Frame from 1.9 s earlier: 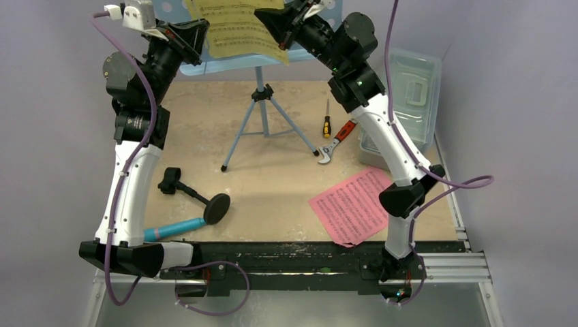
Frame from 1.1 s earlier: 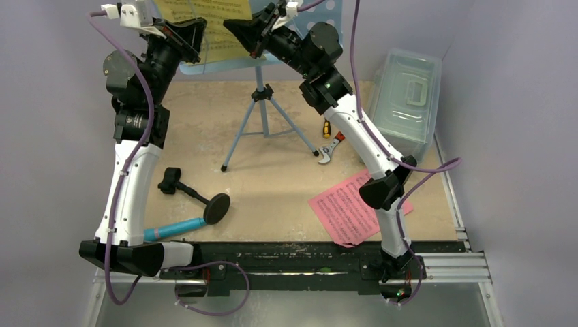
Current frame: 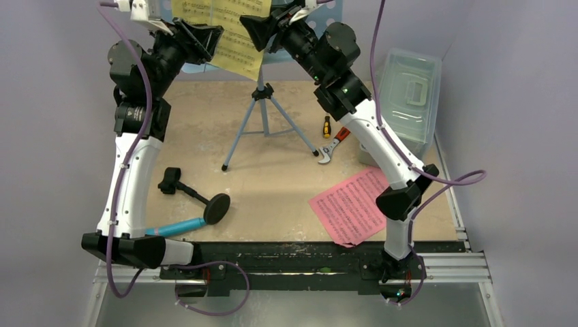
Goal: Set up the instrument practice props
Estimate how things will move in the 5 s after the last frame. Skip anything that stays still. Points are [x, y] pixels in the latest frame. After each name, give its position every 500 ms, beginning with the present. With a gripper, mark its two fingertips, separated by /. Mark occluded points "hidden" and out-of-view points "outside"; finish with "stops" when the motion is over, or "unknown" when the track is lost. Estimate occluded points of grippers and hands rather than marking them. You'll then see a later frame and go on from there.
yellow music sheet: [220, 31] [215, 32] [212, 26] [205, 28] [209, 31] [213, 30] [217, 28] [215, 26] [209, 28] stops
robot's left gripper: [207, 25]/[220, 26] [217, 26]/[221, 27] [217, 27]/[218, 27] [214, 29]/[215, 29] [195, 34]/[212, 34] [171, 35]/[195, 32] [202, 33]/[219, 30] [214, 34]/[218, 33] [211, 39]/[213, 39] [210, 38]/[211, 38] [201, 46]/[214, 45]
robot's right gripper: [242, 15]/[257, 6] [237, 11]/[238, 11] [232, 5]/[232, 5] [224, 9]/[224, 9] [219, 19]/outside [238, 14]/outside [241, 19]/[252, 15] [240, 11]/[240, 11] [234, 11]/[234, 11] [227, 14]/[227, 14] [226, 22]/[240, 5]

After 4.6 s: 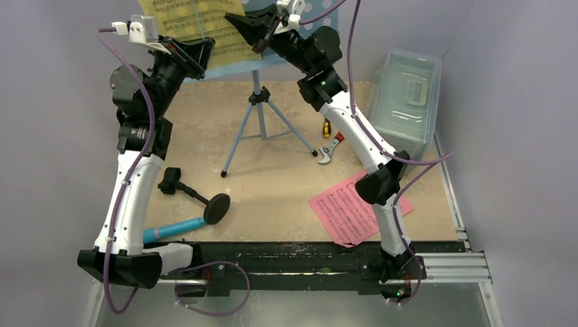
pink music sheet: [360, 206] [360, 206] [360, 206] [347, 204] [331, 202] [317, 201] [318, 201] [316, 198] [311, 191] [311, 192] [302, 200]
robot's left gripper: [209, 38]/[212, 39] [197, 50]/[213, 49] [172, 76]/[204, 73] [226, 151]/[245, 148] [264, 192]/[282, 191] [249, 191]/[270, 187] [258, 199]/[280, 195] [258, 203]/[283, 202] [273, 195]/[296, 194] [283, 193]/[292, 193] [265, 197]/[287, 196]
robot's right gripper: [226, 14]/[227, 14] [234, 16]/outside [300, 89]/[329, 75] [310, 186]/[333, 180] [313, 205]/[336, 204] [273, 201]/[292, 196] [308, 185]/[331, 186] [317, 196]/[340, 198] [308, 192]/[330, 194] [308, 197]/[329, 198] [312, 201]/[334, 201]

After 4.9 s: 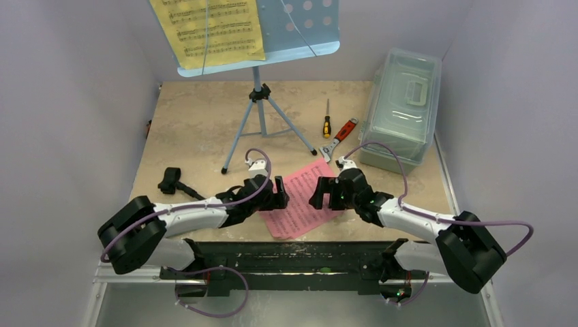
pink music sheet: [301, 200] [312, 201] [312, 201] [308, 202] [308, 202] [311, 202] [312, 195] [311, 197] [309, 205] [299, 174] [267, 135]
robot's left gripper: [268, 198]/[287, 197] [268, 197]/[291, 197] [268, 198]/[289, 197] [269, 198]/[290, 197] [272, 199]/[293, 196] [273, 199]/[293, 197] [273, 193]/[295, 193] [268, 145]/[288, 155] [277, 166]/[283, 189] [275, 166]/[276, 167] [245, 136]/[245, 137]
robot's right gripper: [310, 201]/[331, 201] [340, 186]/[362, 196] [343, 188]/[362, 200] [324, 194]/[335, 200] [325, 187]/[330, 193] [334, 191]/[341, 196] [336, 181]/[336, 181] [325, 188]/[325, 187] [336, 194]/[336, 194] [330, 161]/[330, 158] [318, 56]/[329, 49]

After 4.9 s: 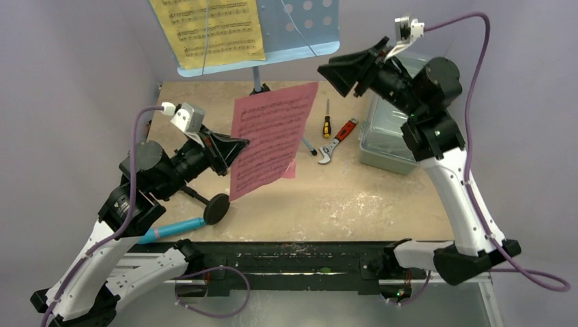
pink music sheet: [269, 138] [256, 115] [244, 84] [244, 62] [235, 52] [235, 44] [256, 39] [272, 33] [274, 30] [286, 28] [296, 26]
robot's left gripper: [248, 138]/[249, 139] [239, 114]/[240, 114] [229, 86]/[230, 87] [227, 57]/[229, 57] [210, 31]/[211, 31] [209, 16]/[210, 16] [228, 1]/[229, 0] outside outside outside outside
robot's right gripper: [320, 66]/[331, 59] [292, 16]/[304, 11] [282, 13]/[287, 10] [281, 9]/[281, 9] [286, 10]/[286, 10] [291, 7]/[291, 7] stops

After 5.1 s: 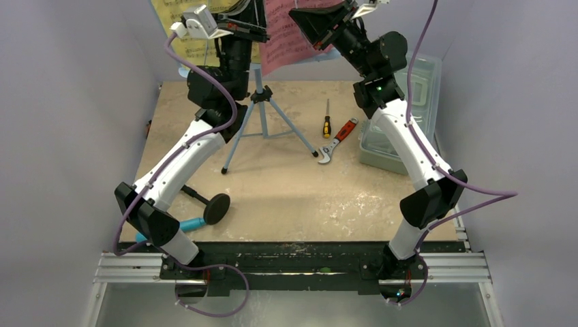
yellow music sheet: [210, 29] [210, 29] [208, 29] [208, 29] [208, 29] [208, 29] [208, 29] [209, 29] [216, 29] [235, 29] [256, 28]
pink music sheet: [298, 26] [297, 25] [295, 24] [295, 25] [295, 25] [295, 25] [295, 25] [296, 25] [299, 21] [314, 15] [322, 10]
light blue music stand: [258, 68] [258, 68] [258, 68] [258, 68] [258, 68] [258, 68] [258, 68] [259, 67] [262, 65] [273, 63] [282, 60]
red-handled wrench: [338, 141] [338, 141] [338, 141] [338, 141] [338, 141] [338, 141] [338, 141] [338, 141] [339, 138] [348, 129] [350, 126]
robot's left gripper: outside outside outside [211, 34]/[243, 36] [222, 148]/[249, 150] [221, 146]/[249, 143] [233, 125]/[258, 127] [245, 118]/[260, 120] [250, 116]/[258, 117] [267, 118]/[273, 117] [278, 122]/[283, 121]
robot's right gripper: [292, 10]/[292, 9] [292, 10]/[294, 8] [306, 19]/[320, 9] [310, 103]/[331, 90] [292, 130]/[308, 121] [284, 138]/[301, 132] [286, 127]/[300, 123] [286, 128]/[297, 124] [286, 119]/[294, 115] [287, 108]/[298, 103] [285, 96]/[298, 89]

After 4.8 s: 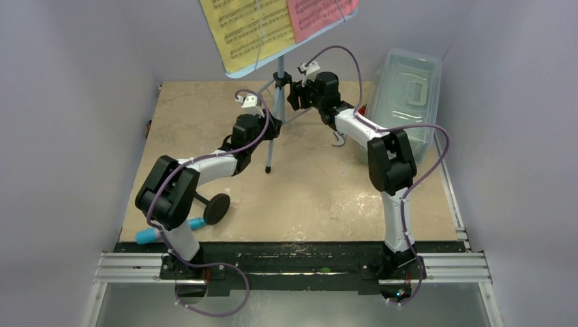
yellow music sheet: [251, 29] [266, 27] [286, 31] [292, 32] stops
pink music sheet: [322, 12] [322, 7] [333, 9] stops
light blue music stand: [281, 61] [285, 58] [299, 62] stops
black microphone stand: [195, 195] [195, 195] [195, 195] [195, 195] [195, 195] [195, 195] [199, 194] [226, 188] [254, 184] [276, 183] [285, 185]
robot's left gripper: [276, 123]/[282, 122] [287, 119]/[292, 118] [301, 120]/[308, 119] [295, 127]/[314, 124] [244, 138]/[269, 136] [197, 161]/[226, 156] [187, 168]/[216, 162] [197, 168]/[226, 163] [225, 155]/[249, 154] [245, 161]/[267, 160] [252, 161]/[274, 161]
robot's right gripper: [288, 98]/[300, 92] [288, 94]/[309, 87] [302, 96]/[325, 92] [330, 125]/[355, 126] [287, 171]/[309, 169] [210, 201]/[232, 210] [206, 201]/[225, 210] [237, 201]/[239, 202] [281, 188]/[282, 190] [286, 189]/[290, 193] [297, 181]/[315, 187]

